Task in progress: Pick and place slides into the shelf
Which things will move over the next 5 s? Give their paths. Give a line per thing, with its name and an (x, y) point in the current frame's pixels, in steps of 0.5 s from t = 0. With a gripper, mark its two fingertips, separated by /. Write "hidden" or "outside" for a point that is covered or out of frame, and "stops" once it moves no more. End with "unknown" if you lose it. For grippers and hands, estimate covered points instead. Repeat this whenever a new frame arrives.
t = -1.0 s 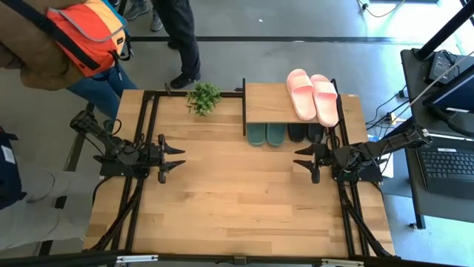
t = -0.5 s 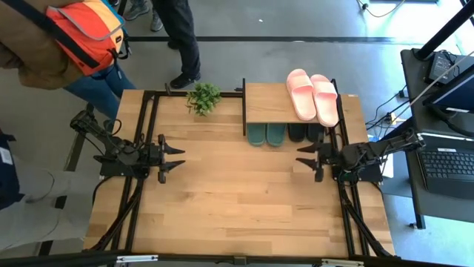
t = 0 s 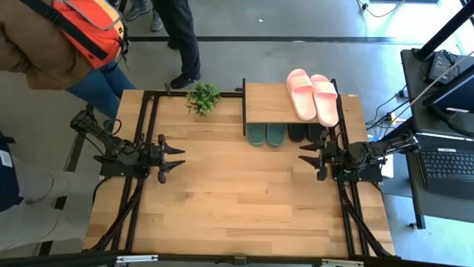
robot's left gripper: (185, 152)/(185, 161) (184, 149)/(185, 157) (181, 164)/(178, 173) (178, 160)/(176, 169) (180, 163)/(177, 172) stops

